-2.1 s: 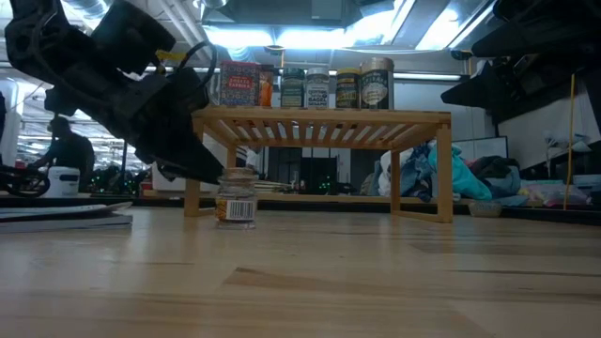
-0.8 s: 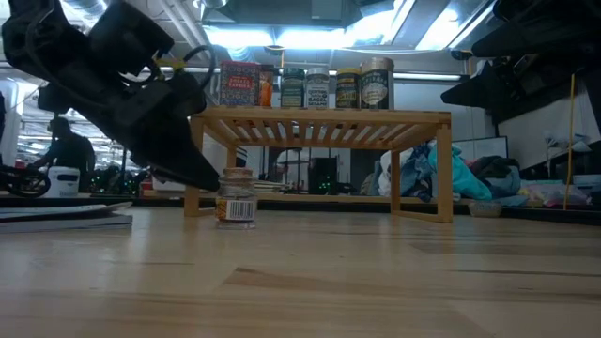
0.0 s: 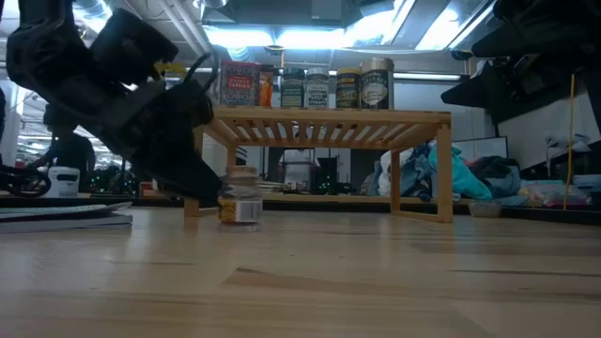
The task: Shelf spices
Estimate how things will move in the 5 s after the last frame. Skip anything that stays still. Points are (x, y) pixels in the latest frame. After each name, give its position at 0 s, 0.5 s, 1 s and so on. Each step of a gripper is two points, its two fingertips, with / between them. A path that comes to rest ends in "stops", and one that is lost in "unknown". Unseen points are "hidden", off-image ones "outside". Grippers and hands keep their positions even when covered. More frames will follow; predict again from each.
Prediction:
small glass spice jar with brown lid: (240, 199) (247, 199) (253, 200) (255, 200) (255, 200) (256, 200) (257, 200) (257, 200) (258, 198) (295, 145) (330, 89)
robot's left gripper: (227, 202)/(225, 197) (232, 177)/(228, 170) (220, 166)/(216, 155) (211, 107)/(205, 93) (183, 145)/(159, 110) (225, 206)/(211, 188) (263, 207)/(258, 191) (277, 213)/(274, 198) (280, 203)/(277, 193) (307, 168)/(305, 158) (344, 95)/(348, 80)

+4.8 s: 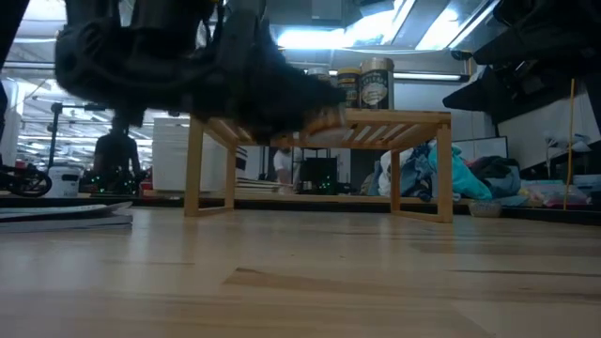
small glass spice jar with brown lid: (322, 106) (333, 74) (331, 64) (326, 71) (323, 80) (321, 89) stops
robot's left gripper: (338, 113)/(341, 99) (343, 75)/(348, 60) (339, 69)/(347, 57) (333, 76)/(340, 66) (327, 85)/(335, 76) (328, 90)/(336, 82) (328, 90)/(338, 79) (330, 78)/(343, 65) (324, 24)/(332, 5) outside outside

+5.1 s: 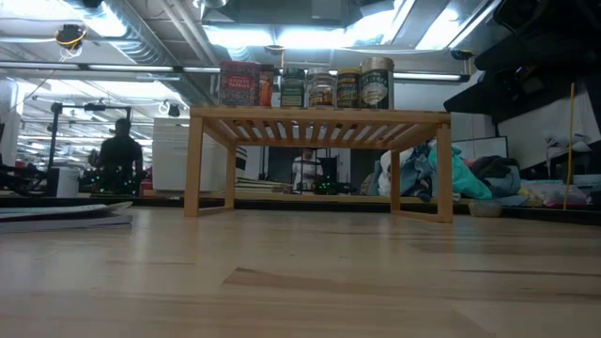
robot's left gripper: outside (113, 26)/outside (115, 41)/(82, 3) (103, 17)/outside (112, 8)/outside (139, 38)/(107, 13) (160, 61)/(144, 45) (158, 93)/(142, 75) (156, 101)/(141, 84) stops
robot's right gripper: (477, 48)/(447, 95) (482, 32)/(452, 82) outside/(449, 43) outside/(466, 36) (507, 29)/(476, 82) (511, 25)/(479, 79) (495, 37)/(473, 86) (495, 38)/(473, 86) (495, 38)/(473, 87) (495, 38)/(473, 87) (512, 39)/(475, 75)

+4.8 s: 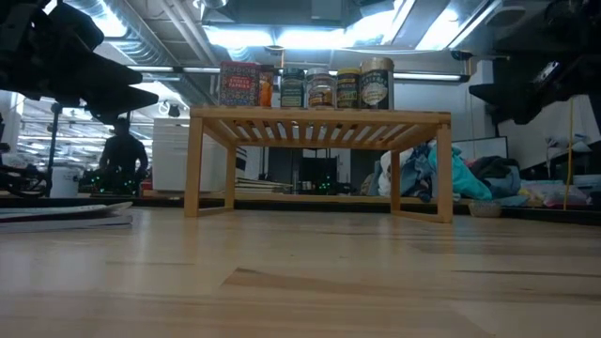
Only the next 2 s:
robot's right gripper: (496, 41)/(472, 84) (514, 42)/(476, 72) stops

